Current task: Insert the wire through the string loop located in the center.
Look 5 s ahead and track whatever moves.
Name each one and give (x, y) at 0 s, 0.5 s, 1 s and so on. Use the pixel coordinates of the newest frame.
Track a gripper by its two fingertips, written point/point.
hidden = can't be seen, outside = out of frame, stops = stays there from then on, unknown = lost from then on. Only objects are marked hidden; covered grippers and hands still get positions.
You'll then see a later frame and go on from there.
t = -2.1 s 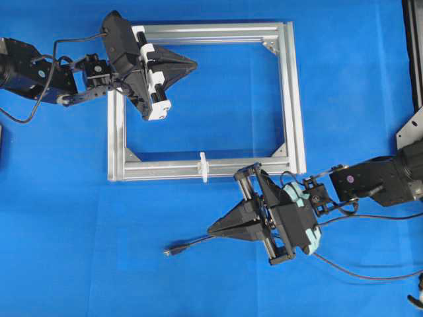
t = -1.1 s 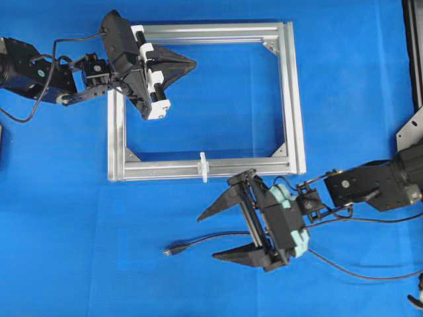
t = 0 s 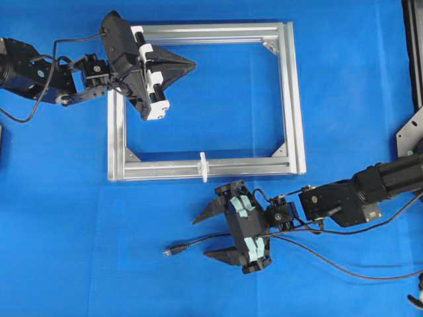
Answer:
black wire with USB plug: (293, 252) (293, 251) (292, 251) (292, 251) (292, 251) (292, 251) (292, 251) (294, 250) (304, 246) (317, 236) (322, 220)
robot's right gripper: (202, 258)/(194, 227) (198, 243)/(198, 242) (197, 244)/(197, 242) (200, 243)/(199, 242) (200, 242)/(199, 241) (200, 243)/(199, 241) (200, 242)/(199, 241) (199, 243)/(199, 241) (226, 234)/(225, 233) (257, 223)/(256, 222) (254, 210)/(254, 209)

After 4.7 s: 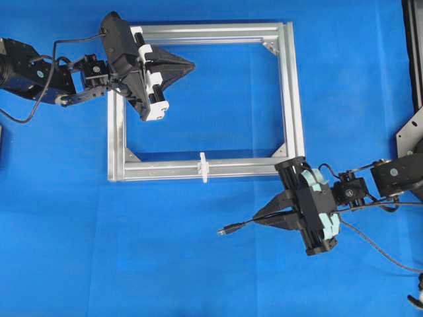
black wire with USB plug: (323, 232) (321, 210) (321, 191) (321, 190) (321, 190) (321, 190) (321, 190) (320, 190) (314, 191) (304, 194) (300, 195)
robot's right gripper: (256, 223)/(256, 222) (252, 192)/(252, 191) (248, 161)/(248, 160) (248, 160)/(248, 159) (248, 160)/(248, 159) (248, 160)/(248, 159) (248, 160)/(248, 159) (248, 160)/(248, 159) (235, 163)/(235, 161) (213, 165)/(213, 164) (207, 167)/(207, 166)

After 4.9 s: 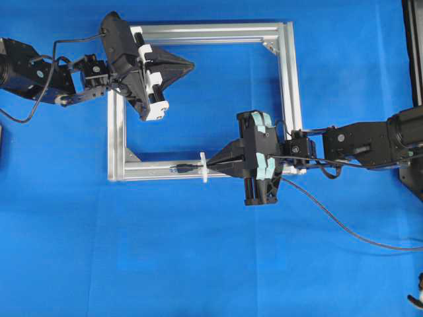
robot's left gripper: (189, 69)/(189, 72) (189, 69)/(190, 72) (184, 82)/(185, 85) (182, 144)/(182, 147) (179, 167)/(179, 170) (181, 156)/(180, 179) (183, 147)/(181, 192) (180, 152)/(179, 195) (181, 155)/(179, 198) stops

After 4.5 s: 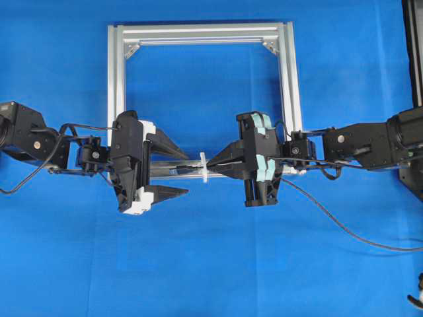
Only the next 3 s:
black wire with USB plug: (300, 195) (300, 196) (300, 197) (300, 197) (300, 197) (294, 199) (269, 204)
robot's left gripper: (181, 155)/(179, 198) (181, 155)/(179, 198) (183, 172)/(183, 179) (183, 171)/(183, 177) (183, 171)/(183, 177) (177, 170)/(177, 177) (120, 164)/(119, 170)
robot's right gripper: (207, 168)/(207, 167) (207, 168)/(207, 167) (208, 171)/(208, 169) (208, 170)/(208, 169) (209, 191)/(208, 147) stops

